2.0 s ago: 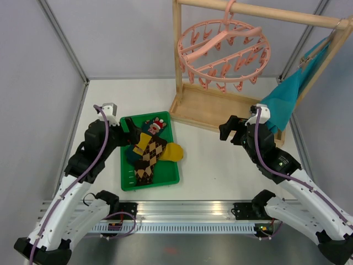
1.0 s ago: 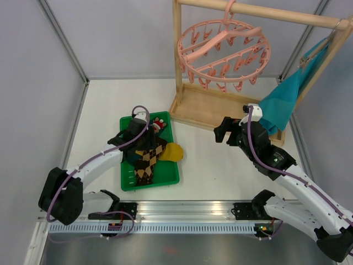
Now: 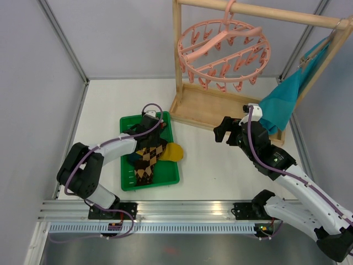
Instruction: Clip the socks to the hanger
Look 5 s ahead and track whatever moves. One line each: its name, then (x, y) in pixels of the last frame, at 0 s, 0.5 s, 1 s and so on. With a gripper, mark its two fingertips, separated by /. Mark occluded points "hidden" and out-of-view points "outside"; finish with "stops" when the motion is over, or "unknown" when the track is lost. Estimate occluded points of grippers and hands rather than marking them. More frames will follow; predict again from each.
brown argyle sock: (149, 158) (149, 158) (149, 153) (156, 142) (163, 130) (170, 123) (177, 117) (180, 115) stops
robot's left gripper: (151, 142)/(158, 142) (152, 141)/(153, 141) (152, 132)/(152, 132) (155, 125)/(155, 125) (160, 117)/(160, 117) (173, 103)/(173, 103) (178, 100)/(178, 100) stops
robot's right gripper: (215, 129)/(233, 130) (215, 129)/(233, 130) (215, 129)/(233, 130) (197, 130)/(212, 128) (188, 124)/(201, 120) (213, 84)/(233, 83) (211, 91)/(230, 87) (212, 90)/(232, 86) (211, 87)/(231, 84) (211, 88)/(230, 84) (213, 87)/(228, 85)

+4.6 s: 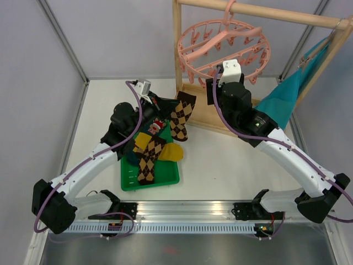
brown argyle sock: (181, 115) (182, 116) (185, 117) (193, 117) (201, 117) (208, 120) (207, 118) (207, 117) stops
robot's left gripper: (179, 100)/(179, 100) (179, 101)/(179, 101) (184, 103)/(184, 103) (199, 105)/(199, 105) (204, 105)/(204, 105) (209, 107)/(209, 107) (208, 106)/(208, 106) (208, 104)/(208, 104) (207, 103)/(207, 103) stops
robot's right gripper: (212, 88)/(230, 85) (215, 87)/(227, 85) (217, 85)/(224, 85) (217, 84)/(223, 84) (217, 84)/(223, 84) (218, 83)/(224, 84) (218, 84)/(224, 84) (219, 86)/(225, 86) (219, 86)/(225, 86) stops

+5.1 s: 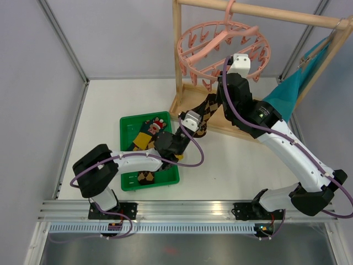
brown argyle sock: (206, 115) (207, 115) (208, 115) (208, 114) (208, 114) (208, 113) (209, 114) (211, 116) (205, 112) (196, 106) (212, 121)
robot's left gripper: (207, 101)/(207, 101) (210, 103)/(210, 103) (210, 102)/(210, 102) (210, 102)/(210, 102) (210, 99)/(210, 99) (210, 100)/(210, 100) (211, 101)/(211, 101) (213, 105)/(213, 105) (213, 104)/(213, 104) (200, 97)/(200, 97) (214, 116)/(214, 116)

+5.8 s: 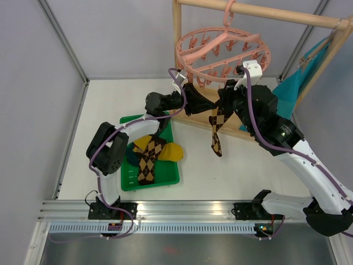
brown argyle sock: (220, 125) (216, 123) (212, 120) (212, 118) (213, 116) (218, 121) (221, 123) (214, 114) (207, 111) (210, 113) (213, 115)
pink round clip hanger: (223, 54) (224, 54) (224, 55) (223, 55) (222, 56) (224, 51) (226, 47) stops
robot's left gripper: (217, 106)/(217, 106) (216, 106)/(216, 106) (215, 104)/(215, 104) (213, 101)/(213, 101) (213, 100)/(213, 100) (214, 114)/(214, 114) (220, 114)/(220, 114) (213, 100)/(213, 100) (213, 100)/(213, 100) (215, 103)/(215, 103) (219, 105)/(219, 105)
robot's right gripper: (220, 90)/(225, 89) (220, 89)/(225, 87) (219, 89)/(224, 88) (218, 88)/(223, 87) (218, 87)/(224, 86) (222, 86)/(227, 85) (223, 84)/(229, 84) (227, 83)/(232, 84) stops

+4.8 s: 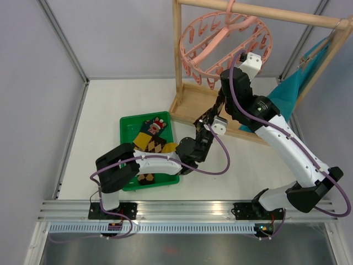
brown argyle sock: (212, 114) (215, 116) (214, 114) (214, 113) (214, 113) (214, 112) (215, 112) (215, 112) (217, 112) (220, 113) (220, 111)
robot's left gripper: (217, 105)/(217, 105) (220, 106)/(220, 106) (218, 101)/(218, 101) (219, 104)/(219, 104) (216, 103)/(216, 103) (220, 99)/(220, 99) (221, 97)/(221, 97) (221, 96)/(221, 96) (221, 96)/(221, 96) (210, 98)/(223, 105) (159, 104)/(176, 106)
robot's right gripper: (227, 82)/(232, 84) (225, 82)/(230, 84) (225, 82)/(230, 83) (225, 81)/(230, 83) (225, 81)/(229, 82) (224, 81)/(229, 82) (224, 81)/(229, 83) (224, 82)/(229, 83) (220, 81)/(232, 85) (222, 80)/(239, 86) (228, 94)/(247, 97)

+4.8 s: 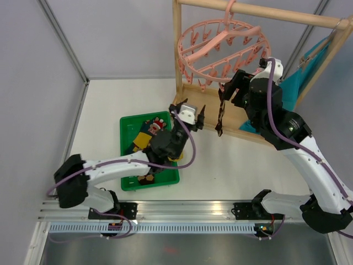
brown argyle sock: (150, 159) (150, 159) (150, 159) (150, 159) (150, 159) (150, 159) (150, 159) (150, 159) (150, 158) (153, 146) (158, 134)
robot's left gripper: (189, 99)/(205, 104) (145, 130)/(160, 129) (144, 142)/(156, 141) (152, 137)/(160, 137) (150, 136)/(158, 136) (151, 138)/(158, 138) (154, 137)/(160, 138) (154, 138)/(160, 139) (158, 139)/(158, 139) (156, 122)/(156, 122) (158, 115)/(158, 115)
robot's right gripper: (227, 84)/(245, 89) (223, 104)/(241, 105) (218, 112)/(235, 111) (218, 112)/(236, 112) (219, 113)/(236, 112) (219, 114)/(236, 113) (219, 114)/(237, 113) (219, 114)/(237, 113) (219, 114)/(237, 113) (220, 112)/(238, 111) (230, 97)/(251, 95)

